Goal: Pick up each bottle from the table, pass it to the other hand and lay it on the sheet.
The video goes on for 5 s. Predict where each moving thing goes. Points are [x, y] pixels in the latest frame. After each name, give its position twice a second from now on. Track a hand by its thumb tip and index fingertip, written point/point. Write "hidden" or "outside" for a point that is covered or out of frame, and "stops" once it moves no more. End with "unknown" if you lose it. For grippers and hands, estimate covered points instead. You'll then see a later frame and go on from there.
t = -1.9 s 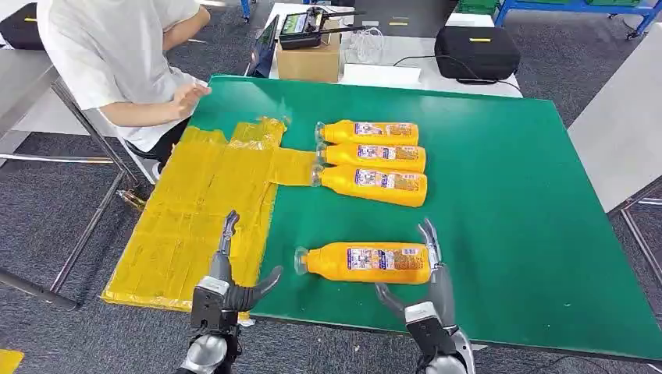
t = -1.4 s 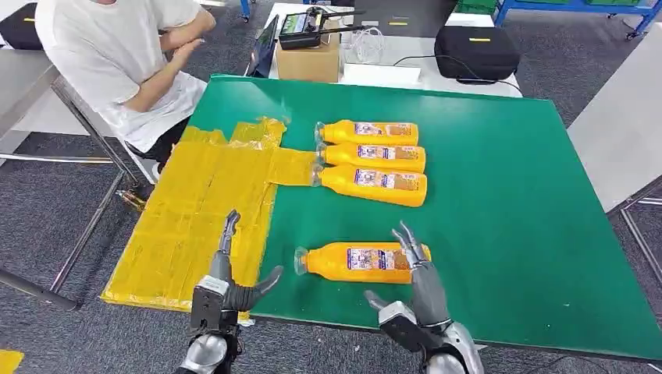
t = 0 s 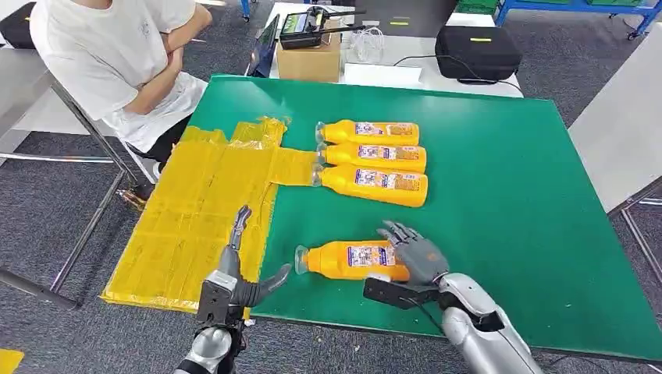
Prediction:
orange detergent bottle: [366, 260] [362, 258] [355, 255] [366, 238] [405, 215] [328, 238] [276, 250] [266, 242] [251, 225] [246, 207] [240, 212]
left robot hand: [289, 266]/[247, 208] [290, 266]/[251, 208] [295, 264]/[257, 206] [290, 262]/[254, 208] [280, 264]/[249, 213] [305, 281]/[284, 209] [315, 287]/[300, 206] [300, 272]/[285, 207] [276, 246]/[255, 206] [260, 235]/[234, 188] [246, 236]/[232, 184]
right robot hand: [372, 277]/[379, 229] [376, 276]/[383, 233] [378, 273]/[384, 237] [379, 272]/[394, 235] [397, 266]/[428, 228] [345, 291]/[360, 237] [308, 304]/[313, 242] [299, 309]/[304, 241] [302, 324]/[304, 246] [370, 313]/[380, 226] [385, 303]/[390, 218]

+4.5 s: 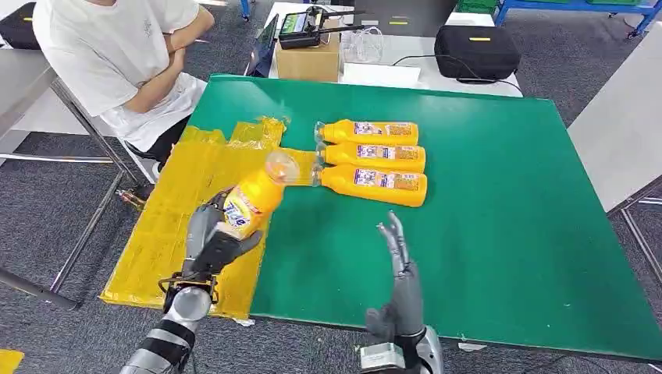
orange detergent bottle: [246, 207] [240, 212] [234, 218] [232, 220] [232, 220] [221, 202] [212, 178] [212, 151] stops
orange detergent bottle: [372, 185] [372, 185] [372, 185] [372, 185] [382, 215] [375, 225] [370, 231] [366, 224] [361, 222] [349, 217] [329, 211]
orange detergent bottle: [373, 157] [373, 157] [373, 157] [373, 157] [373, 159] [371, 160] [369, 160] [369, 160] [369, 160] [373, 175] [382, 212]
left robot hand: [260, 235]/[234, 188] [246, 236]/[232, 184] [232, 237]/[231, 180] [243, 214]/[218, 153] [145, 184]/[62, 121] [159, 188]/[70, 122] [173, 190]/[80, 121] [197, 188]/[123, 117] [234, 194]/[182, 126] [272, 229]/[232, 163] [325, 301]/[302, 225]
right robot hand: [370, 313]/[380, 226] [385, 303]/[390, 218] [400, 292]/[400, 210] [392, 297]/[402, 217] [373, 283]/[404, 228] [376, 265]/[400, 216] [378, 248]/[396, 206] [383, 243]/[390, 208] [386, 252]/[387, 211] [370, 256]/[378, 210] [344, 255]/[359, 200]
human hand on the left: [176, 52]/[184, 48] [177, 54]/[185, 50] [178, 57]/[186, 53] [271, 91]/[288, 96] [349, 214]/[372, 205] [267, 187]/[286, 193] [203, 158]/[215, 174] [206, 131]/[212, 145] [229, 127]/[239, 136] [289, 143]/[309, 145] [352, 196]/[378, 201]
human hand on the right: outside outside outside outside outside outside outside outside [172, 108]/[175, 117] [172, 124]/[165, 136] [172, 126]/[164, 136]

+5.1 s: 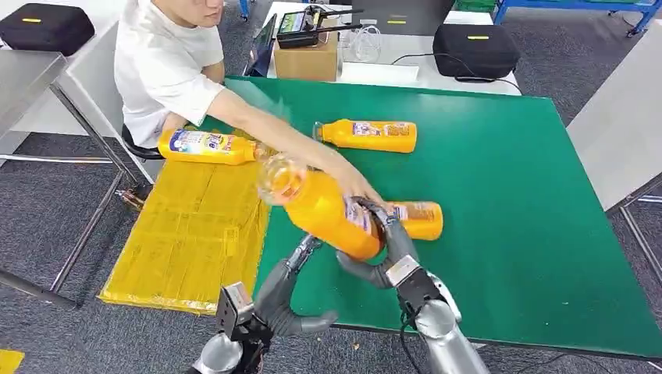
orange detergent bottle: [325, 210] [270, 256] [266, 241] [241, 226] [237, 216] [237, 208] [221, 202] [217, 206] [210, 196] [203, 186] [197, 177]
orange detergent bottle: [384, 219] [382, 262] [381, 262] [381, 262] [381, 262] [381, 262] [381, 262] [381, 262] [383, 258] [385, 253] [387, 249]
left robot hand: [335, 315]/[316, 238] [315, 283]/[293, 206] [298, 269]/[280, 209] [268, 249]/[252, 198] [255, 239]/[236, 190] [242, 237]/[228, 191] [221, 228]/[216, 184] [233, 236]/[231, 179] [210, 217]/[177, 157] [187, 199]/[124, 136] [164, 181]/[70, 115]
right robot hand: [339, 255]/[355, 198] [311, 304]/[307, 236] [296, 315]/[303, 234] [313, 316]/[308, 238] [364, 307]/[349, 231] [395, 301]/[380, 222] [401, 295]/[388, 218] [404, 292]/[394, 217] [397, 289]/[391, 221] [390, 286]/[388, 225] [383, 283]/[385, 228]
human hand on the left: [364, 207]/[392, 212] [333, 228]/[357, 233] [213, 136]/[225, 143] [164, 117]/[174, 122] [162, 128]/[175, 133] [161, 105]/[168, 115] [109, 97]/[125, 104] [131, 152]/[133, 179] [140, 154]/[142, 178] [148, 156]/[151, 177] [156, 158]/[159, 177]
human hand on the right: [172, 126]/[163, 136] [171, 125]/[162, 135] [171, 126]/[161, 135] [136, 114]/[130, 124] [144, 122]/[138, 140] [165, 129]/[157, 150] stops

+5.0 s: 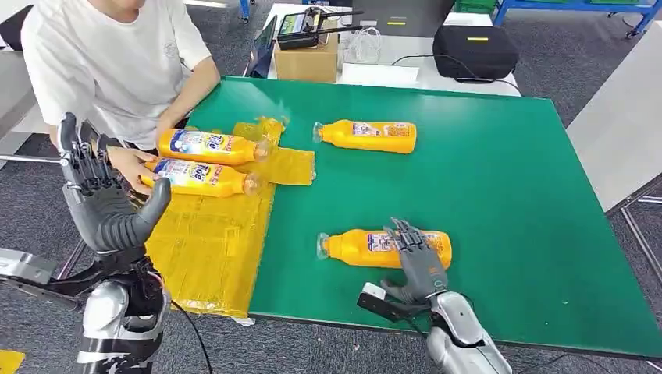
orange detergent bottle: [387, 249] [387, 250] [387, 251] [387, 248] [388, 246] [392, 239] [377, 244] [394, 215] [331, 241] [312, 242] [308, 241]
orange detergent bottle: [368, 134] [368, 134] [368, 134] [368, 134] [368, 134] [368, 134] [368, 134] [368, 134] [368, 134] [375, 219] [371, 260]
left robot hand: [164, 181]/[70, 115] [165, 195]/[71, 128] [167, 209]/[72, 141] [169, 211]/[77, 142] [172, 209]/[84, 139] [179, 202]/[98, 132] [202, 198]/[135, 133] [290, 268]/[258, 196] [303, 275]/[262, 212] [308, 278]/[264, 220] [319, 295]/[276, 233]
right robot hand: [383, 283]/[385, 228] [384, 283]/[384, 228] [385, 282]/[384, 227] [391, 274]/[400, 218] [401, 266]/[414, 216] [409, 260]/[422, 220] [405, 273]/[407, 230] [386, 259]/[421, 215] [343, 283]/[358, 224] [316, 286]/[343, 231] [310, 290]/[340, 238]
human hand on the left: [156, 158]/[159, 177] [150, 137]/[156, 152] [144, 116]/[152, 128] [152, 127]/[158, 141] [155, 133]/[161, 148] [155, 134]/[161, 150] [153, 133]/[158, 148] [151, 116]/[153, 130] [325, 105]/[319, 122] [352, 204]/[371, 209] [350, 223]/[372, 230]

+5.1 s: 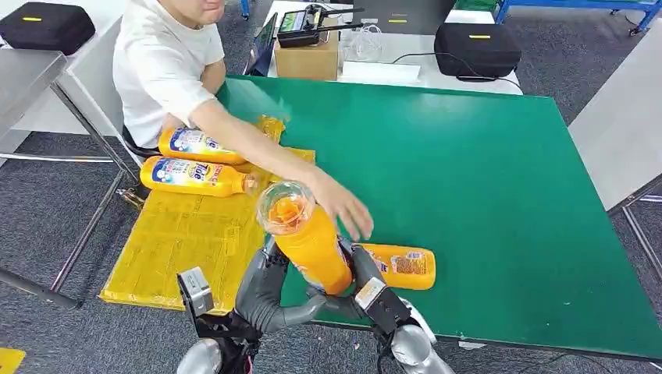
orange detergent bottle: [307, 241] [290, 253] [283, 261] [282, 246] [255, 211] [239, 209] [226, 215] [213, 221] [213, 221] [212, 220] [201, 212]
left robot hand: [322, 300]/[279, 236] [319, 292]/[297, 211] [320, 292]/[298, 204] [311, 275]/[290, 222] [279, 240]/[240, 195] [255, 237]/[230, 191] [233, 241]/[230, 193] [210, 246]/[230, 194] [214, 218]/[215, 152] [204, 204]/[166, 127] [175, 202]/[106, 122]
right robot hand: [309, 291]/[339, 240] [316, 304]/[314, 242] [308, 308]/[309, 245] [289, 315]/[307, 238] [306, 323]/[294, 245] [313, 319]/[294, 241] [318, 312]/[297, 235] [323, 306]/[300, 229] [315, 315]/[293, 238] [329, 310]/[325, 238] [365, 287]/[379, 228]
human hand on the left: [350, 221]/[371, 229] [159, 111]/[158, 123] [165, 122]/[176, 127] [165, 126]/[174, 135] [165, 126]/[174, 135] [165, 126]/[174, 135] [165, 126]/[174, 135] [165, 126]/[174, 135] [152, 110]/[164, 117] [148, 130]/[161, 140] [168, 189]/[174, 209]

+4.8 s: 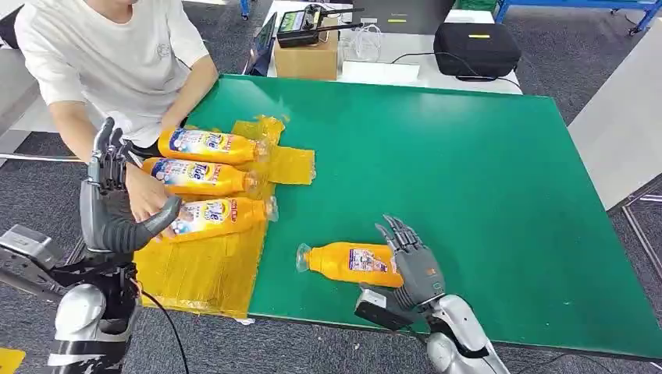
orange detergent bottle: [211, 219] [186, 202] stops
orange detergent bottle: [369, 264] [369, 262] [375, 256] [376, 238] [367, 232] [358, 226] [359, 216] [321, 233] [272, 253] [269, 247] [262, 235]
left robot hand: [177, 200]/[111, 120] [172, 205]/[99, 125] [169, 215]/[92, 141] [176, 216]/[104, 139] [204, 226]/[144, 156] [233, 237]/[184, 172] [272, 269]/[239, 198] [301, 291]/[269, 218] [308, 286]/[287, 204] [307, 277]/[300, 217] [296, 255]/[277, 217]
right robot hand: [362, 286]/[378, 225] [370, 288]/[381, 232] [376, 278]/[397, 224] [379, 263]/[395, 223] [372, 265]/[389, 221] [365, 266]/[383, 218] [363, 262]/[383, 210] [335, 279]/[342, 221] [305, 301]/[300, 236] [295, 300]/[294, 229] [288, 309]/[294, 230]
human hand on the left: [172, 195]/[180, 216] [162, 181]/[165, 199] [120, 10]/[112, 0] [116, 3]/[106, 0] [122, 63]/[120, 64] [128, 124]/[134, 127] [130, 149]/[138, 155] stops
human hand on the right: [170, 128]/[161, 141] [170, 128]/[161, 141] [170, 128]/[161, 141] [173, 131]/[164, 143] [166, 137]/[157, 148] [160, 142]/[150, 154] [156, 145]/[145, 157] stops

